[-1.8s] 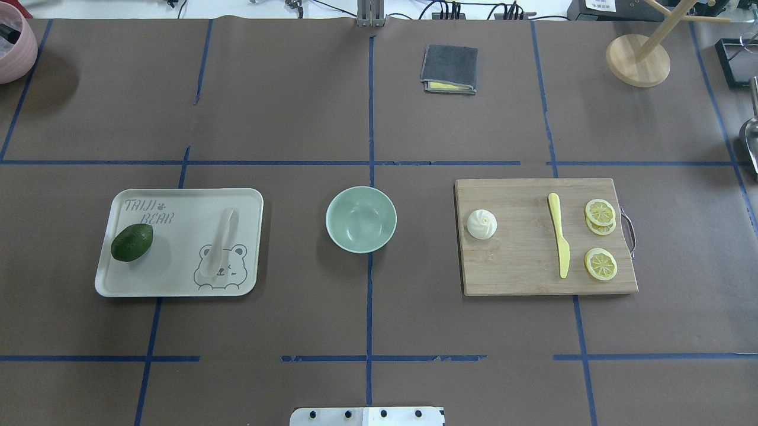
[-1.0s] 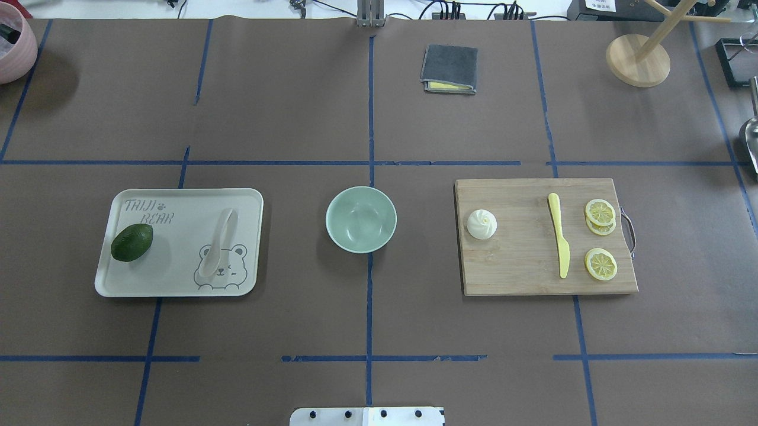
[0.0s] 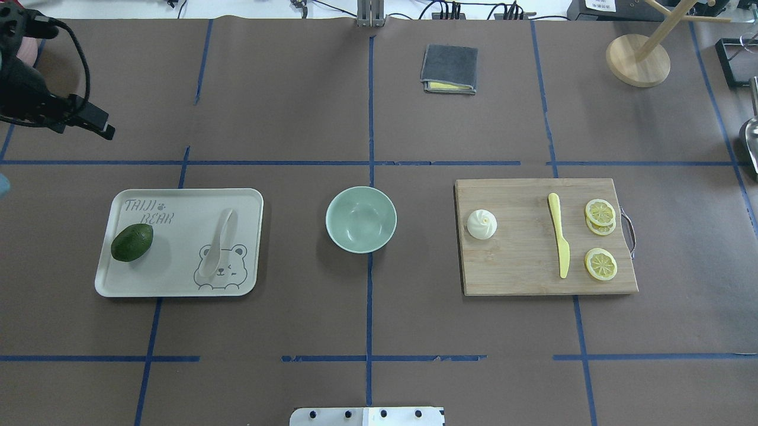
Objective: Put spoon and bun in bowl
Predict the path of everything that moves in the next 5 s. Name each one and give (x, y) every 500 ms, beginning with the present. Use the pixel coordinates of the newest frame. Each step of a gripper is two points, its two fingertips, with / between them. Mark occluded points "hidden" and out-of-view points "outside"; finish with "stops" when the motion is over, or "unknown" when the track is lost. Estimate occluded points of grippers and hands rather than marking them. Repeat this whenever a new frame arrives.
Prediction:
white soup spoon: (219, 244) (219, 244) (219, 244) (219, 244) (219, 244) (219, 244) (219, 244) (216, 245) (214, 238) (222, 210) (272, 197)
robot's left gripper: (62, 127)/(108, 134) (144, 176)/(189, 177) (186, 209)/(229, 209) (195, 221)/(235, 223) (202, 225)/(238, 226) (205, 229)/(238, 231) (208, 230)/(235, 231) (217, 232)/(224, 233) (215, 226)/(223, 226) (220, 188)/(228, 187) (265, 175)/(272, 172)
robot's right gripper: outside (725, 125)/outside (689, 128)/(732, 132) (665, 135)/(708, 140) (654, 136)/(697, 142) (644, 138)/(688, 143) (636, 141)/(680, 146) (632, 144)/(676, 148) (608, 153)/(653, 157) (550, 174)/(595, 177) (483, 211)/(526, 212)

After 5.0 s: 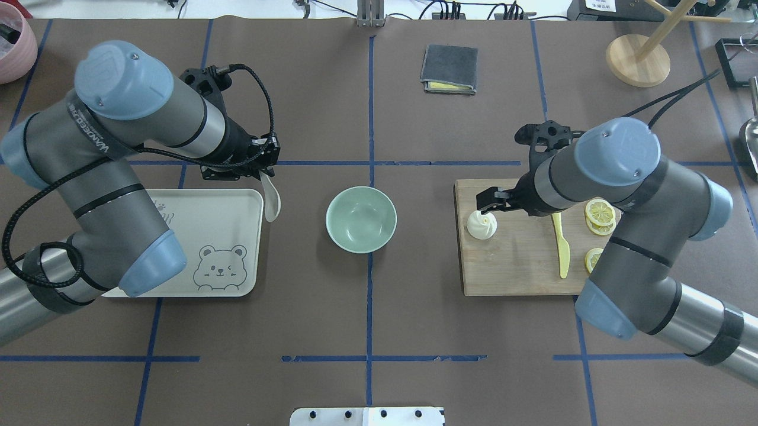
white soup spoon: (270, 196) (295, 202) (311, 210) (335, 212) (349, 212) (363, 212) stops
white steamed bun: (481, 224) (481, 224) (481, 223) (480, 221) (481, 212) (483, 203) (470, 196) (453, 190) (398, 183) (359, 205) (354, 217)
robot's left gripper: (262, 175)/(269, 172) (284, 180)/(291, 176) (299, 190)/(306, 186) (334, 197)/(341, 192) (355, 200)/(361, 195) (354, 197)/(360, 193) (343, 189)/(359, 178) (299, 174)/(338, 152) (219, 134)/(266, 120) (146, 93)/(198, 85) (94, 69)/(149, 68)
robot's right gripper: (485, 208)/(528, 210) (468, 233)/(510, 232) (467, 235)/(492, 234) (475, 230)/(480, 230) (479, 217)/(484, 217) (479, 214)/(483, 214) (477, 214)/(481, 214) (455, 205)/(459, 205) (394, 197)/(398, 197) (356, 215)/(360, 215) (341, 220)/(366, 219)

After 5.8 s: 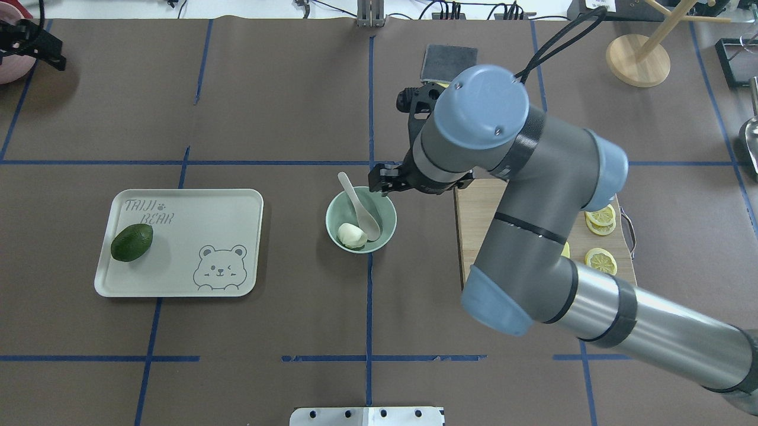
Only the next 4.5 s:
robot's left gripper: (2, 59)/(60, 65) outside outside outside outside outside stops
robot's right gripper: (383, 192)/(433, 190) (499, 157)/(549, 148) (657, 126)/(703, 113) outside outside outside outside outside outside outside

